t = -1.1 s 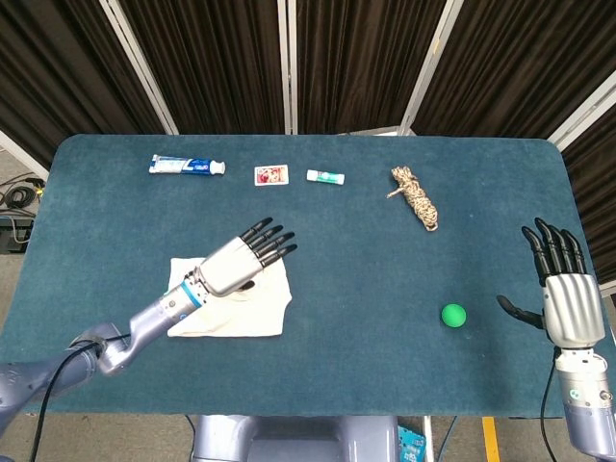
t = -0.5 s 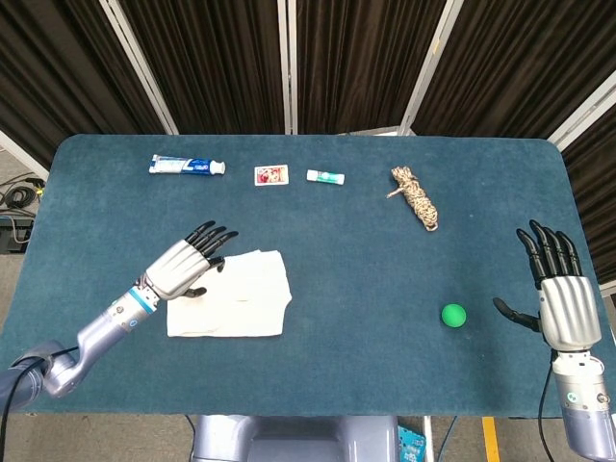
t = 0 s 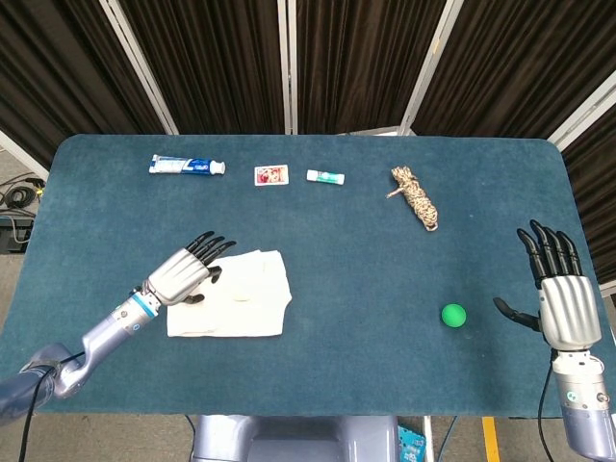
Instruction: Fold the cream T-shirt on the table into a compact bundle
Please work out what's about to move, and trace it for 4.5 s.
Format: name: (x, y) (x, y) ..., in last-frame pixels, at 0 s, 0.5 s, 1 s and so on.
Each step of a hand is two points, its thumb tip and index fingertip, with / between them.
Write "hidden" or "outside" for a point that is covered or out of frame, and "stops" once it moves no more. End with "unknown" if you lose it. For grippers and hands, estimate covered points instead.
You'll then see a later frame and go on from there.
left robot hand: (203, 297)/(214, 281) (208, 294)/(219, 278) (214, 293)/(233, 275) (218, 292)/(235, 279) (227, 303)/(240, 293) (237, 313)/(248, 305) (261, 313)/(288, 294) (267, 316)/(299, 288) (264, 301)/(295, 265) (195, 287)/(203, 230)

